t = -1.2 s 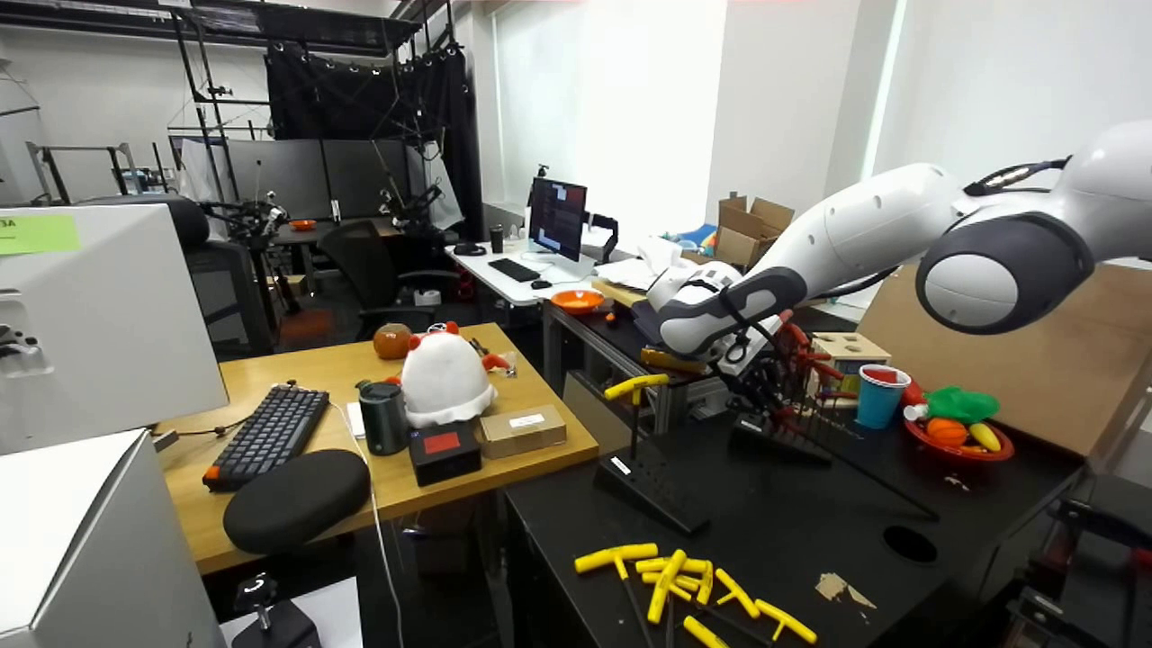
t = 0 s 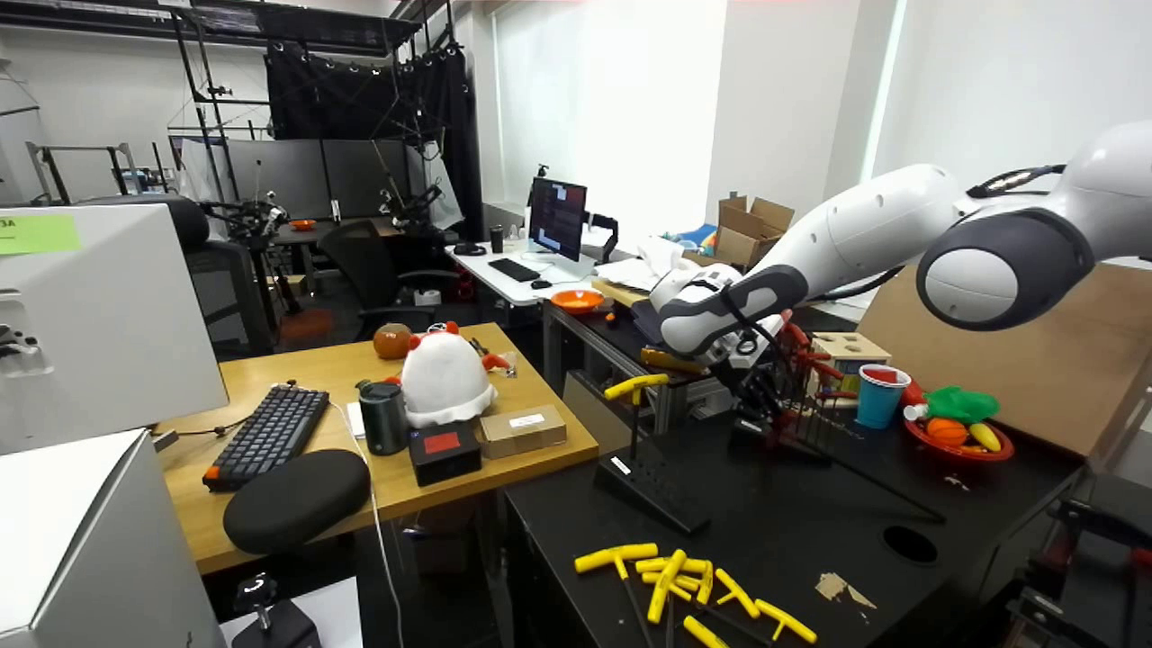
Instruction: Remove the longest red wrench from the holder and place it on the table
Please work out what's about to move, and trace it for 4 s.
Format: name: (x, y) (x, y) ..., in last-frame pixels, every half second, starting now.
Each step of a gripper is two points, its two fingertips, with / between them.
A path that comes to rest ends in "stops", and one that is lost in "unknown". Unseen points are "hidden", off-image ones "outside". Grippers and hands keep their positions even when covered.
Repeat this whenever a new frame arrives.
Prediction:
long red T-handle wrench: (855, 468) (864, 479) (866, 488) (865, 500) (864, 511) stops
gripper: (784, 421)/(779, 429) (797, 422)/(792, 430) (801, 416)/(791, 433) (802, 406)/(783, 436) (778, 417)/(753, 441) (720, 355)/(690, 367) (707, 253)/(674, 260) (750, 198)/(717, 202) (801, 161)/(769, 161)

